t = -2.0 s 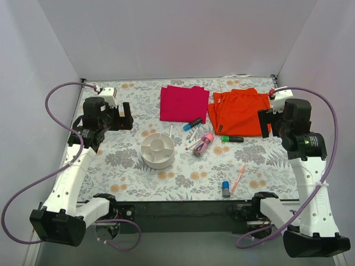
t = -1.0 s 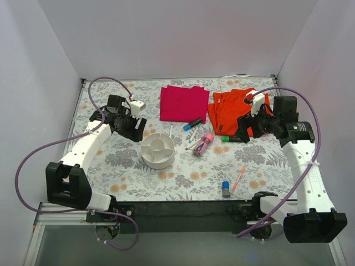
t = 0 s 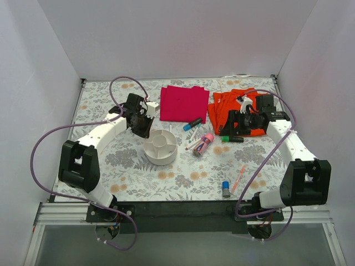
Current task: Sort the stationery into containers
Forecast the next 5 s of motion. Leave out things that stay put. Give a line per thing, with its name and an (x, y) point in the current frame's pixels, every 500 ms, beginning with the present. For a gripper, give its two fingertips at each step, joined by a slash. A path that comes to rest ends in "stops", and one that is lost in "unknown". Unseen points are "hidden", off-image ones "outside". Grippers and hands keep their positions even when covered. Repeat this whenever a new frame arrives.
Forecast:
white round divided organizer: (160, 147) (176, 151) (178, 157) stops
robot's left gripper: (148, 137)/(149, 137) (165, 137)/(167, 138) (169, 143)/(170, 144) (166, 137)/(175, 144) (183, 118)/(188, 125) (171, 121)/(175, 124) (165, 132)/(168, 134) (165, 133)/(169, 135) (157, 120)/(157, 129) (166, 120)/(163, 129) (171, 127)/(168, 133)
robot's right gripper: (220, 134)/(230, 133) (222, 140)/(233, 139) (224, 142)/(236, 140) (225, 143)/(236, 141) (224, 139)/(236, 137) (224, 139)/(235, 136) (223, 135)/(234, 132) (224, 134)/(235, 131) (224, 136)/(235, 133) stops

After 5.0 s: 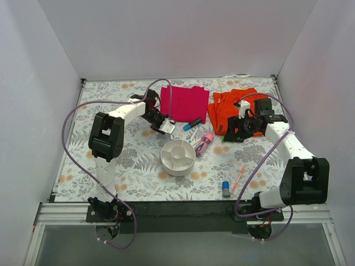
white pen with blue cap: (171, 133) (171, 133) (171, 133) (172, 136) (158, 130) (162, 116) (175, 126) (175, 131) (174, 136) (175, 144) (176, 146)
robot's left gripper: (171, 127)/(168, 133) (174, 130)/(170, 136) (172, 135)/(169, 138) (168, 135)/(168, 137) (156, 131)/(157, 133) (161, 115)/(162, 118) (173, 127)/(175, 129) (174, 133)/(175, 135) (173, 138)/(175, 140) (172, 138)/(175, 141) (164, 119)/(172, 126)
robot's right gripper: (224, 139)/(235, 136) (224, 139)/(234, 136) (224, 140)/(234, 137) (224, 139)/(234, 136) (224, 134)/(234, 132) (227, 131)/(238, 128) (231, 132)/(243, 127) (232, 134)/(244, 130) (232, 135)/(243, 131) (232, 136)/(243, 132) (227, 132)/(238, 130)

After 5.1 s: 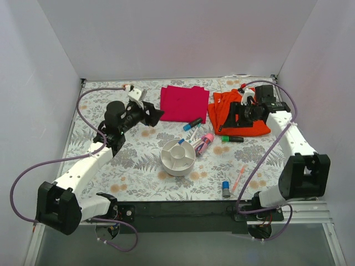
white pen with teal cap: (195, 133) (195, 133) (195, 133) (194, 132) (195, 133) (204, 140) (200, 135) (191, 130) (178, 130) (171, 136) (170, 138)
white pen with purple cap: (195, 144) (195, 144) (195, 144) (195, 144) (198, 145) (209, 150) stops
clear stationery tube with pink cap: (204, 144) (204, 144) (204, 144) (204, 144) (206, 145) (215, 149) hidden hidden (281, 153) (294, 152) (302, 152)
thin orange pen: (239, 179) (239, 179) (239, 179) (239, 179) (239, 179) (239, 179) (242, 182) (248, 187) (252, 192) (250, 189) (250, 189)
robot's left gripper: (154, 105)/(165, 111) (136, 119)/(147, 122) (136, 122)/(147, 125) (137, 124)/(148, 127) (138, 124)/(148, 127) (139, 124)/(149, 127) (138, 120)/(149, 124) (145, 131)/(154, 134) (145, 125)/(155, 128) (146, 119)/(156, 121) (146, 119)/(156, 122)
robot's right gripper: (223, 126)/(233, 126) (199, 116)/(207, 117) (198, 125)/(202, 126) (193, 129)/(200, 130) (195, 127)/(199, 128) (205, 134)/(206, 134) (196, 115)/(197, 115) (186, 130)/(187, 129) (176, 120)/(177, 119) (167, 129)/(168, 127) (168, 132)/(169, 131)

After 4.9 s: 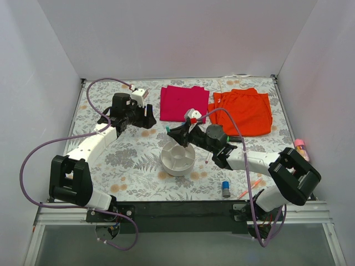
white pen with purple cap: (210, 152) (210, 152) (210, 152) (210, 152) (210, 152) (210, 152) (210, 152) (209, 147) (189, 120) (175, 129) (170, 133)
robot's left gripper: (146, 118)/(156, 121) (146, 119)/(156, 122) (146, 110)/(157, 113) (144, 107)/(155, 111) (144, 117)/(155, 120) (146, 118)/(156, 122) (147, 120)/(157, 123) (145, 120)/(156, 123) stops
robot's right gripper: (168, 132)/(169, 130) (166, 138)/(172, 130) (183, 113)/(191, 108) (206, 138)/(210, 139) (209, 144)/(211, 145) (209, 140)/(216, 143) (212, 144)/(217, 146) (212, 142)/(212, 142) (185, 112)/(185, 112) (172, 119)/(172, 119) (169, 121)/(169, 121)

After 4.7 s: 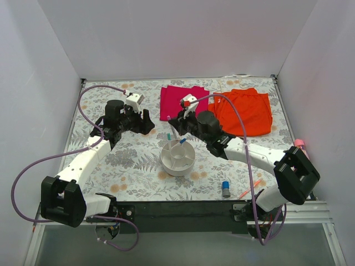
white pen with purple cap: (173, 129) (168, 136) (169, 146) stops
black highlighter with green cap: hidden hidden (232, 139) (232, 139) (232, 139) (232, 139) (232, 139) (232, 139) (232, 139) (232, 139) (224, 133)
robot's left gripper: (144, 121)/(155, 125) (144, 121)/(154, 125) (143, 122)/(154, 126) (138, 128)/(151, 131) (136, 126)/(150, 130) (145, 112)/(155, 119) (151, 104)/(160, 111) (149, 107)/(159, 114) (149, 107)/(159, 114) (149, 108)/(159, 114) (150, 112)/(159, 118)
robot's right gripper: (170, 119)/(170, 119) (171, 125)/(171, 124) (171, 127)/(181, 119) (197, 112)/(212, 99) (229, 139)/(232, 127) (229, 136)/(231, 127) (227, 137)/(228, 128) (226, 141)/(226, 132) (227, 146)/(226, 137) (226, 142)/(226, 139) (221, 130)/(221, 127)

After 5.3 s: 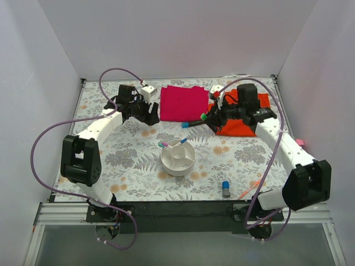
black highlighter with green cap: (210, 123) (188, 133) (186, 140) (187, 147) (189, 156) stops
robot's left gripper: (150, 115)/(159, 121) (148, 113)/(158, 119) (147, 113)/(157, 118) (147, 112)/(157, 118) (144, 110)/(155, 117) (136, 116)/(150, 123) (134, 116)/(148, 122) (133, 116)/(147, 122) (135, 117)/(148, 123) stops
robot's right gripper: (203, 120)/(204, 117) (184, 127)/(186, 124) (181, 135)/(182, 132) (180, 140)/(183, 133) (187, 113)/(190, 103) (198, 126)/(196, 118) (187, 130)/(184, 123) (185, 132)/(183, 126) (184, 128)/(182, 121) (184, 127)/(183, 120) (186, 126)/(186, 124)

